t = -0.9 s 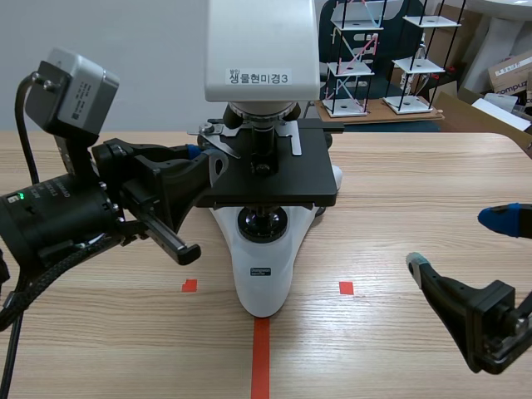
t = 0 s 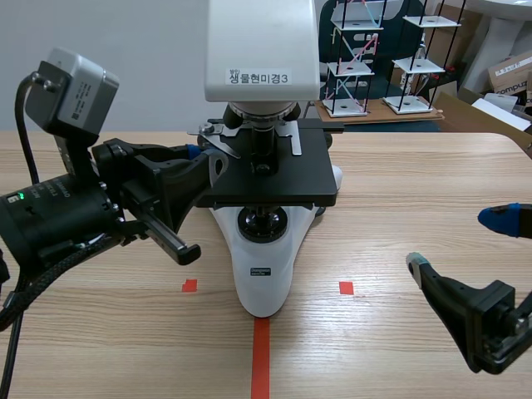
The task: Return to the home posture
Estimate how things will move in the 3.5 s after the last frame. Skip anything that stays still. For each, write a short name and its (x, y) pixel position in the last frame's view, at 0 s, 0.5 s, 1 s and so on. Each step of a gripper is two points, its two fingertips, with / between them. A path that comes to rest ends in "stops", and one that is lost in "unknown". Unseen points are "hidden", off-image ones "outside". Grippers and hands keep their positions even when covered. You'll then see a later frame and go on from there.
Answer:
robot's left gripper: (221, 161)/(221, 161) (141, 195)/(169, 213) (62, 241)/(115, 287) (42, 231)/(99, 279) stops

